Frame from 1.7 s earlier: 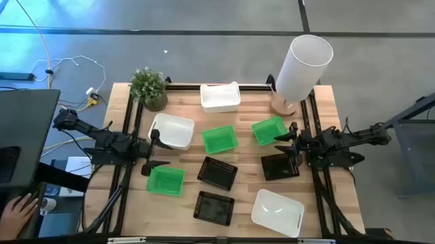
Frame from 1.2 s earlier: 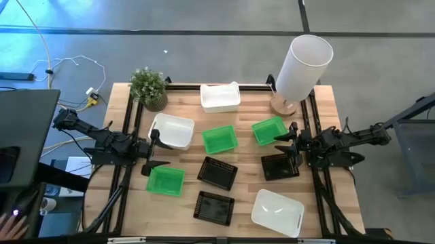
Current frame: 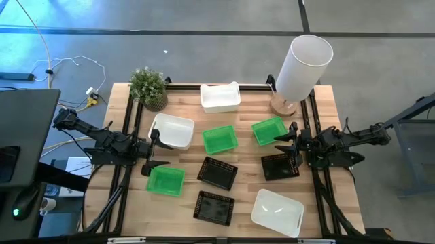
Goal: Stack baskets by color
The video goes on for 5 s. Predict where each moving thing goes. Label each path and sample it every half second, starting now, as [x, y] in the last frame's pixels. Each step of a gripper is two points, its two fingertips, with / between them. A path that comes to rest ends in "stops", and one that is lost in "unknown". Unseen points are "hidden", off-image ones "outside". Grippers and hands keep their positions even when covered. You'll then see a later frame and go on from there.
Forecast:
robot's left gripper: [173, 151]/[171, 163] [173, 151]/[171, 163] [173, 151]/[171, 163] [173, 148]/[171, 160] [173, 147]/[171, 159] [168, 135]/[166, 147] [179, 124]/[182, 138] [198, 116]/[204, 129] [215, 128]/[220, 140] [219, 142]/[223, 153] [218, 143]/[222, 153]

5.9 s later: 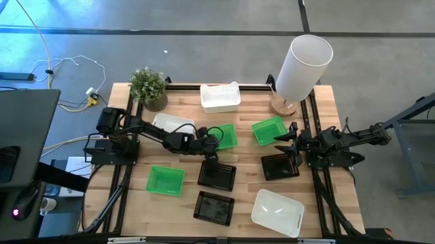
green plastic basket: [220, 138] [221, 138] [209, 143] [182, 159] [169, 174] stops
robot's left gripper: [218, 147]/[218, 149] [219, 148]/[219, 148] [203, 155]/[203, 155] [175, 172]/[175, 172] [162, 187]/[162, 187] [158, 188]/[158, 188] [158, 190]/[158, 190] [161, 188]/[161, 188] [163, 186]/[163, 188] [163, 184]/[163, 193] [169, 173]/[169, 183]

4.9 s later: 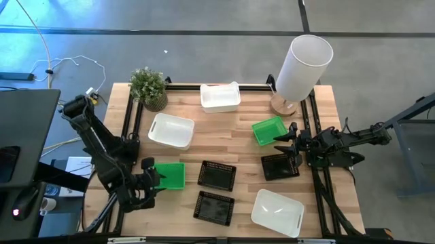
robot's left gripper: [167, 178]/[167, 187] [176, 148]/[178, 157] [177, 134]/[181, 143] [179, 129]/[182, 138] [184, 137]/[186, 145] [185, 131]/[188, 140] [185, 129]/[188, 137] [185, 131]/[188, 138] stops
robot's right gripper: [274, 146]/[273, 139] [274, 146]/[273, 139] [276, 142]/[274, 136] [281, 136]/[278, 132] [281, 137]/[279, 132] [277, 146]/[277, 140] [280, 170]/[281, 165] [284, 192]/[286, 185] [287, 206]/[290, 200] stops

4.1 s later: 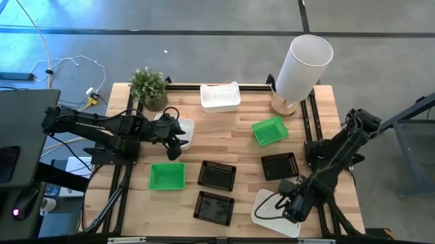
white plastic basket: [277, 213] [275, 213] [274, 212] [273, 212] [271, 212] [267, 205] [256, 186] [242, 164] [237, 143] [230, 121] [226, 97]
robot's left gripper: [186, 134]/[188, 141] [186, 133]/[188, 141] [186, 133]/[188, 141] [186, 133]/[188, 141] [186, 133]/[188, 141] [186, 133]/[188, 142] [189, 132]/[190, 141] [192, 128]/[193, 137] [187, 126]/[188, 136] [182, 128]/[183, 137] [182, 128]/[183, 137]
robot's right gripper: [288, 207]/[291, 200] [289, 205]/[293, 199] [289, 207]/[293, 200] [289, 207]/[291, 205] [287, 203]/[287, 203] [283, 196]/[283, 196] [273, 173]/[273, 173] [256, 150]/[256, 150] [252, 131]/[252, 131] [241, 106]/[241, 106] [234, 78]/[234, 78]

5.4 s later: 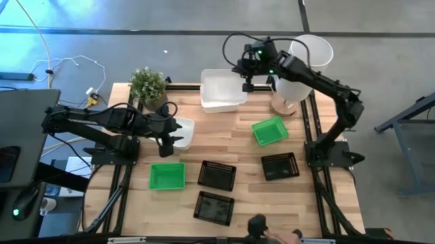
robot's right gripper: [231, 71]/[231, 71] [228, 71]/[228, 71] [227, 71]/[227, 71] [226, 74]/[226, 74] [227, 75]/[227, 75] [227, 76]/[227, 76] [225, 79]/[226, 74] [225, 79]/[225, 73] [227, 79]/[227, 78] [226, 69]/[226, 69] [228, 76]/[228, 76]

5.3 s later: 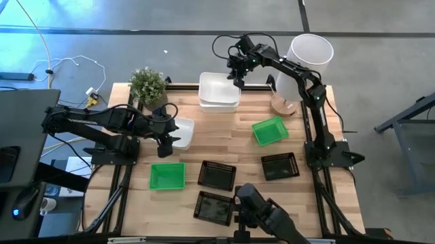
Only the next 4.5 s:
robot's right gripper: [227, 79]/[227, 79] [230, 81]/[230, 81] [230, 83]/[230, 82] [229, 82]/[229, 79] [235, 89]/[235, 86] [232, 113]/[233, 110] [230, 132]/[229, 128] [238, 147]/[238, 143] [254, 153]/[254, 148] [263, 154]/[264, 150]

